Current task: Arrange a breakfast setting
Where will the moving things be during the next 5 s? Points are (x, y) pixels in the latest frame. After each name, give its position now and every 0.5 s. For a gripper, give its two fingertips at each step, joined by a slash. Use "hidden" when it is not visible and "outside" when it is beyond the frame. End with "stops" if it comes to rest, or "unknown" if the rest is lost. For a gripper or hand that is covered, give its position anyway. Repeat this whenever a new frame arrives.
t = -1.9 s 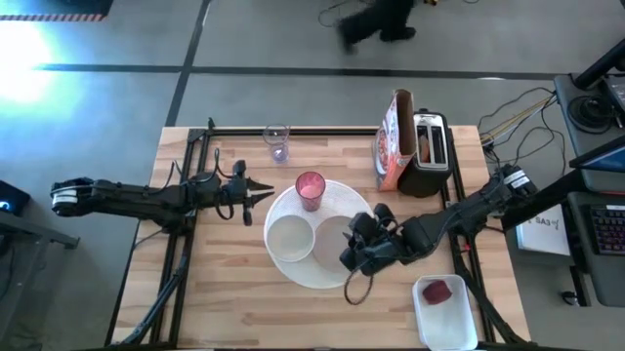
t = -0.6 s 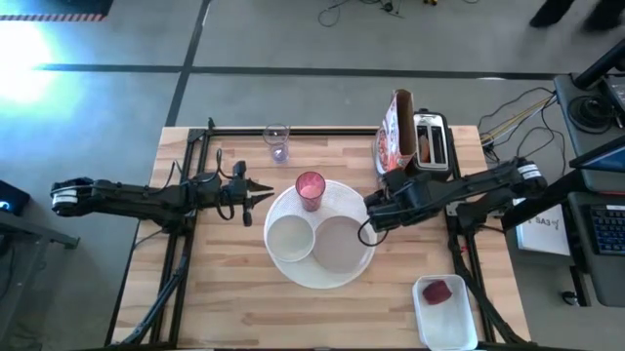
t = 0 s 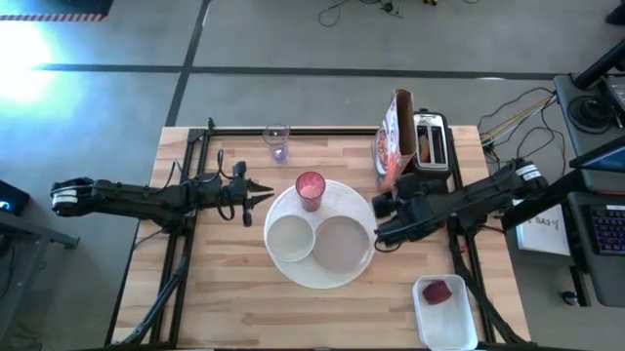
orange granola bag: (394, 142) (393, 141) (393, 139) (391, 138) (384, 140) (377, 142) (376, 173) (375, 204) (377, 228) (361, 242) (343, 257)
robot's right gripper: (388, 189)/(407, 184) (392, 181)/(411, 178) (385, 160)/(402, 157) (389, 154)/(399, 152) (393, 154)/(394, 154) (382, 155)/(382, 155) (383, 159)/(383, 159) (385, 200)/(385, 200) (392, 223)/(392, 223) (373, 231)/(373, 231) (355, 247)/(355, 247)

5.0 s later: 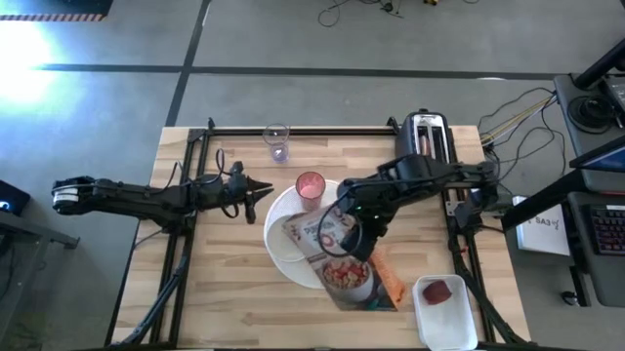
orange granola bag: (343, 257) (345, 270) (343, 277) (332, 276) (322, 276) (313, 279) (301, 279) stops
robot's left gripper: (273, 186)/(274, 188) (270, 172)/(271, 175) (263, 171)/(264, 174) (257, 166)/(258, 169) (256, 167)/(257, 170) (250, 165)/(251, 168) stops
robot's right gripper: (355, 247)/(355, 247) (349, 256)/(349, 256) (341, 254)/(341, 254) (334, 245)/(334, 245) (323, 238)/(323, 238) (319, 236)/(319, 236) (308, 235)/(308, 235) stops

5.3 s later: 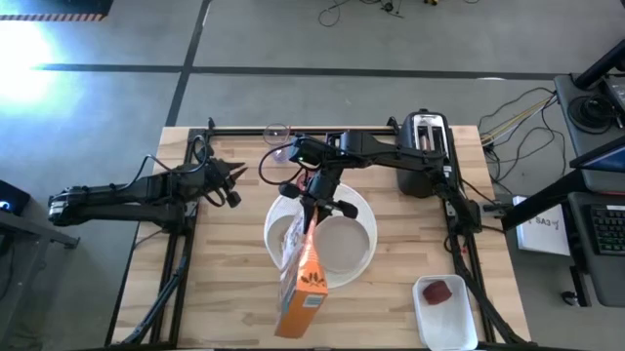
orange granola bag: (302, 276) (297, 274) (299, 275) (301, 276) (301, 276) (301, 276) (306, 276) (335, 276) (333, 262) (331, 248) (328, 224)
robot's left gripper: (245, 164)/(247, 167) (245, 164)/(247, 167) (245, 164)/(247, 167) (245, 164)/(247, 167) (245, 164)/(247, 167) (245, 164)/(247, 167) (245, 164)/(247, 167) (245, 164)/(247, 167) (245, 164)/(247, 166) (246, 162)/(248, 164) (256, 176)/(257, 179)
robot's right gripper: (307, 231)/(307, 231) (306, 232)/(306, 232) (307, 232)/(307, 232) (307, 232)/(307, 232) (307, 232)/(307, 232) (307, 232)/(307, 232) (308, 235)/(308, 235) (329, 239)/(329, 239) (326, 236)/(326, 236) (337, 233)/(337, 233) (352, 200)/(352, 200)

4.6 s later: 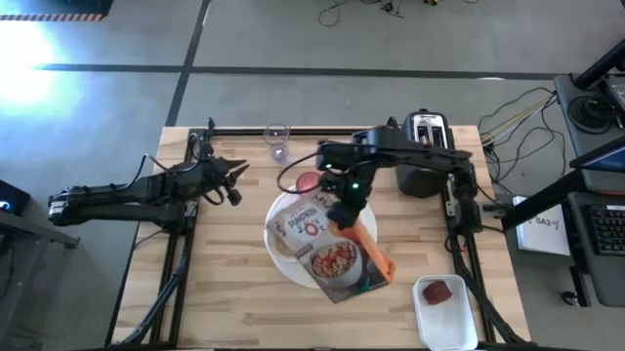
orange granola bag: (330, 246) (327, 219) (325, 196) (315, 183) (314, 182) (316, 181) (315, 181) (316, 182) (314, 181) (313, 179) (302, 165)
robot's left gripper: (247, 161)/(248, 164) (259, 179)/(259, 182) (264, 180)/(263, 189) (270, 174)/(269, 191) (282, 172)/(281, 190) (292, 172)/(291, 189) (294, 181)/(294, 182) (291, 186)/(291, 186) (290, 185)/(290, 185) (286, 184)/(286, 184) (274, 169)/(274, 169)
robot's right gripper: (340, 228)/(340, 228) (354, 194)/(354, 194) (355, 190)/(355, 190) (347, 178)/(347, 178) (344, 176)/(344, 176) (344, 165)/(344, 165) (344, 168)/(344, 168) (345, 173)/(345, 173) (350, 175)/(350, 175) (355, 179)/(356, 169) (368, 177)/(369, 163)

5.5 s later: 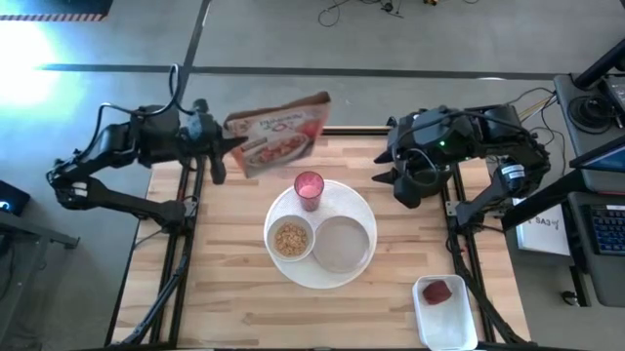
orange granola bag: (277, 135) (239, 116) (216, 110) (218, 126) (214, 131) (212, 134) (212, 134) stops
robot's left gripper: (248, 136)/(248, 137) (217, 120)/(217, 120) (201, 114)/(201, 114) (216, 138)/(216, 138) (213, 145)/(213, 145) (211, 146)/(211, 146) (212, 149)/(213, 149) (201, 149)/(212, 150) (190, 138)/(212, 140) (180, 119)/(202, 123) (176, 112)/(199, 118)
robot's right gripper: (372, 177)/(374, 163) (372, 178)/(374, 164) (372, 178)/(374, 164) (372, 179)/(374, 164) (372, 179)/(373, 164) (372, 180)/(370, 164) (366, 182)/(366, 166) (358, 186)/(357, 170) (340, 194)/(340, 179) (320, 208)/(320, 194) (321, 192)/(327, 179)

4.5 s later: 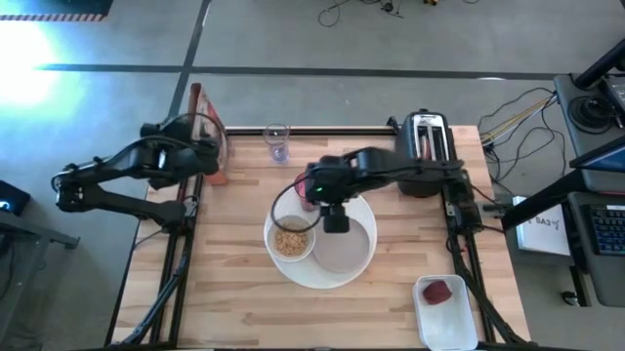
robot's left gripper: (180, 119)/(202, 123) (176, 112)/(199, 118) (182, 107)/(204, 116) (189, 107)/(210, 118) (192, 111)/(212, 123) (196, 116)/(215, 129) (203, 139)/(219, 153) (227, 167)/(238, 183) (235, 175)/(245, 192) (233, 170)/(244, 186) (233, 170)/(245, 186)
robot's right gripper: (320, 208)/(320, 194) (321, 192)/(327, 179) (312, 198)/(324, 194) (307, 198)/(318, 192) (311, 199)/(320, 190) (336, 181)/(344, 170) (365, 132)/(375, 123) (394, 131)/(405, 123) (399, 153)/(409, 147) (399, 161)/(409, 157) (416, 150)/(428, 147)

